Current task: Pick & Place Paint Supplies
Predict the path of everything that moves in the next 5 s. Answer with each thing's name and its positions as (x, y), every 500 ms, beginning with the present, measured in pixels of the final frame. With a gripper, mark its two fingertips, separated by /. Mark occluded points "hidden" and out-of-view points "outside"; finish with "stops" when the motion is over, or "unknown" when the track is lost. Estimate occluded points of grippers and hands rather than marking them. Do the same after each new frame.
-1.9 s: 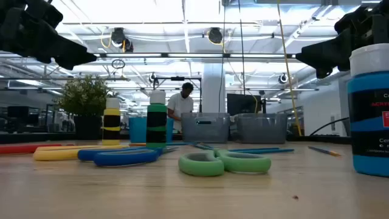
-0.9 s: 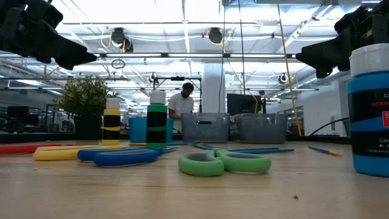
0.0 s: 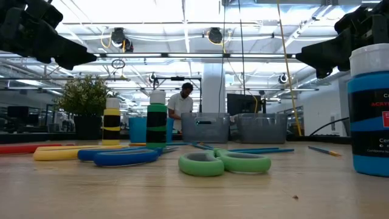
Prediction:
robot's left gripper: (97, 59)/(87, 51) (97, 59)/(87, 51) (97, 59)/(87, 51) (97, 59)/(87, 51) (97, 59)/(87, 51) (97, 59)/(87, 51) (100, 45)/(90, 35) (105, 46)/(101, 32) (120, 56)/(118, 45) (123, 85)/(124, 78) (121, 106)/(122, 102)

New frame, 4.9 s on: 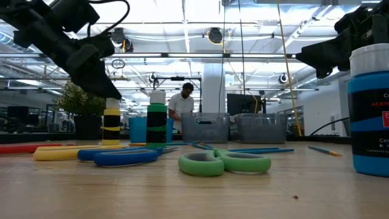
robot's left gripper: (121, 102)/(122, 99) (120, 108)/(121, 105) (120, 108)/(120, 106) (120, 107)/(121, 106) (133, 83)/(134, 82) (121, 78)/(122, 73) (117, 100)/(116, 97) (117, 106)/(118, 104) stops

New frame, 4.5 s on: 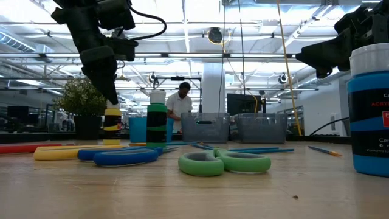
yellow paint bottle: (112, 122) (112, 122) (112, 122) (112, 122) (112, 122) (112, 122) (119, 112) (133, 92) (148, 99) (150, 107) (146, 116)
robot's left gripper: (117, 106)/(117, 104) (117, 106)/(117, 104) (117, 106)/(118, 104) (117, 106)/(118, 104) (119, 107)/(117, 105) (118, 107)/(116, 106) (117, 107)/(116, 106) (139, 67)/(140, 65) (156, 75)/(159, 74) (144, 102)/(148, 102) (142, 111)/(146, 110)

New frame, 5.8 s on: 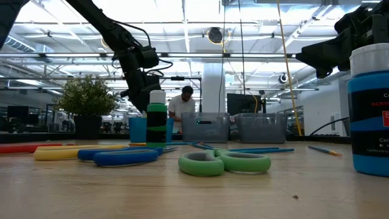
robot's left gripper: (144, 116)/(148, 116) (137, 107)/(148, 108) (151, 57)/(161, 49) (156, 24)/(155, 6) (135, 24)/(130, 3) (136, 29)/(131, 7) (136, 29)/(131, 7) (136, 29)/(132, 10) (135, 36)/(132, 16) (134, 41)/(131, 21) (137, 53)/(135, 34)
robot's right gripper: (303, 65)/(298, 70) (303, 65)/(298, 70) (303, 65)/(298, 70) (303, 65)/(298, 70) (303, 65)/(298, 70) (302, 52)/(297, 58) (303, 37)/(297, 44) (312, 12)/(302, 23) (327, 32)/(306, 46) (372, 75)/(340, 88) outside/(370, 134)

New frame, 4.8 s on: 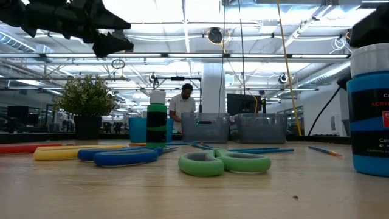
teal paint bottle: hidden hidden hidden (336, 65) (293, 37) (250, 33) (226, 59) (216, 69) (217, 69) (213, 62) (203, 45)
robot's left gripper: (135, 46)/(132, 27) (142, 59)/(141, 42) (144, 56)/(142, 38) (143, 57)/(143, 38) (151, 41)/(150, 17) (193, 42)/(194, 23) (214, 56)/(214, 41) (221, 57)/(225, 38) (222, 53)/(224, 44) (217, 36)/(217, 29) (200, 29)/(201, 22)
robot's right gripper: outside/(365, 116) outside/(376, 146) outside/(362, 153) (379, 130)/(361, 130) (272, 23)/(267, 31) (225, 68)/(224, 72) (215, 93)/(215, 95) (215, 90)/(214, 92) (215, 90)/(214, 92) (225, 94)/(222, 98) (220, 71)/(221, 77)

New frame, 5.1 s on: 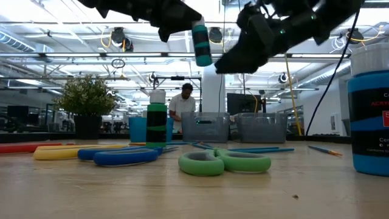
teal paint bottle: (201, 41) (201, 41) (201, 42) (201, 47) (201, 51) (201, 52) (201, 51) (201, 51) (193, 50) (173, 44) (165, 81)
robot's left gripper: (201, 25)/(201, 19) (201, 25)/(201, 18) (201, 24)/(202, 15) (189, 13)/outside (202, 36)/(205, 19) (195, 44)/(196, 29) (197, 39)/(196, 26) (198, 42)/(198, 33) (194, 33)/(194, 27) (169, 36)/(171, 33) (162, 74)/(165, 72)
robot's right gripper: (213, 62)/(214, 69) (197, 51)/(198, 58) (197, 53)/(198, 56) (198, 59)/(199, 62) (199, 63)/(200, 66) (200, 65)/(200, 67) (200, 65)/(200, 67) (200, 65)/(200, 67) (198, 60)/(201, 67) (200, 63)/(204, 72) (201, 65)/(205, 73)

